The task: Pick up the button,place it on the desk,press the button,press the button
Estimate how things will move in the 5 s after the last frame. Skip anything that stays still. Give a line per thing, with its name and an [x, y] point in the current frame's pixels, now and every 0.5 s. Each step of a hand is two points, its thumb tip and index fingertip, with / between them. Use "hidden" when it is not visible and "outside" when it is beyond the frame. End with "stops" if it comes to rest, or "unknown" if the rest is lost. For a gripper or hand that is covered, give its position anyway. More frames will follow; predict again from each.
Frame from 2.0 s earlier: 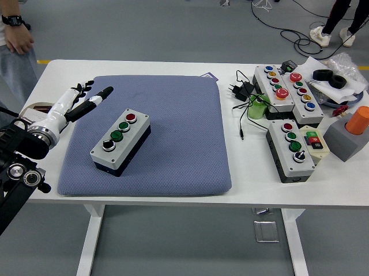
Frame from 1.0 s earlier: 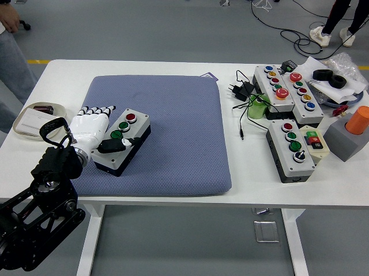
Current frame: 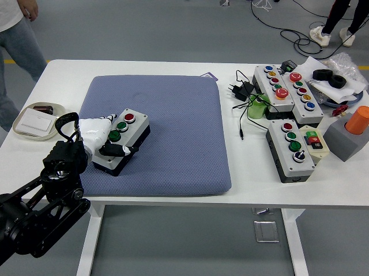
grey four-button control box: [119, 142] [120, 143] [133, 148] [157, 150] [152, 143] [147, 144] [147, 150] stops
white and black robot hand: [138, 150]/[116, 116] [135, 154]/[116, 120] [146, 155]/[134, 125] [166, 160]/[164, 126] [160, 154]/[160, 121] [155, 155]/[156, 122] [155, 161]/[157, 129] [155, 163]/[159, 131] [144, 163]/[162, 128] [150, 154]/[167, 106] [145, 124]/[161, 78]

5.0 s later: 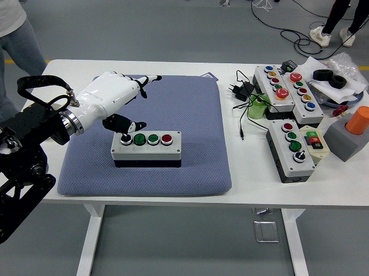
white and black robot hand: [145, 124]/[161, 78] [139, 142]/[158, 115] [135, 158]/[155, 138] [134, 154]/[153, 135] [135, 156]/[155, 137] [136, 156]/[156, 136] [143, 151]/[163, 133] [147, 155]/[166, 138] [148, 156]/[167, 138] [147, 159]/[167, 139] [147, 147]/[163, 124]

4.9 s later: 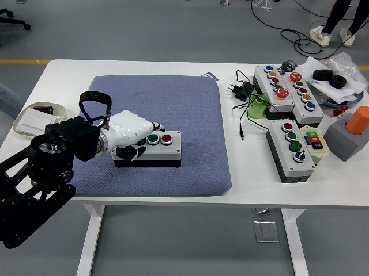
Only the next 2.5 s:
white and black robot hand: [145, 148]/[164, 130] [153, 143]/[157, 99] [157, 85]/[140, 41] [81, 38]/[75, 26] [59, 49]/[72, 53] [56, 50]/[71, 55]

